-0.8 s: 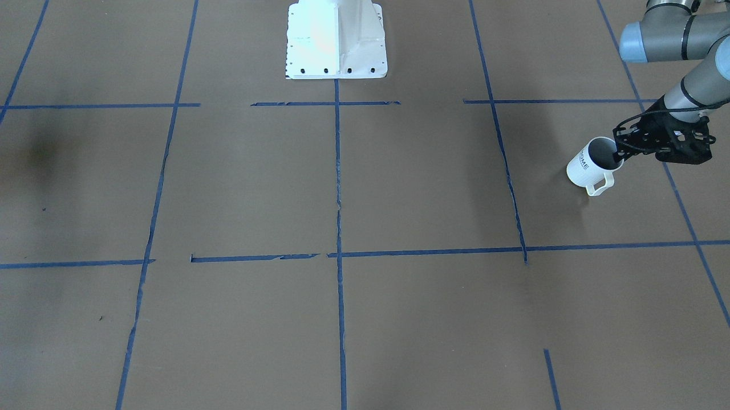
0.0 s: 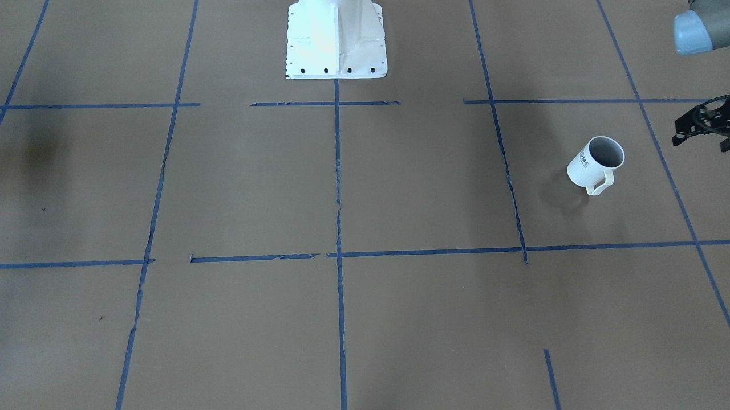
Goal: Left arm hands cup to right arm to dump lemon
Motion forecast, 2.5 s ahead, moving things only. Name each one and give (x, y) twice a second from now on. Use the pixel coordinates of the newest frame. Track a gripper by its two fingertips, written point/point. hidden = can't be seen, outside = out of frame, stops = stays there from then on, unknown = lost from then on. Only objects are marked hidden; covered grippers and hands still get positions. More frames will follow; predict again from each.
robot's left gripper: (717, 149)/(674, 143) outside outside outside outside outside

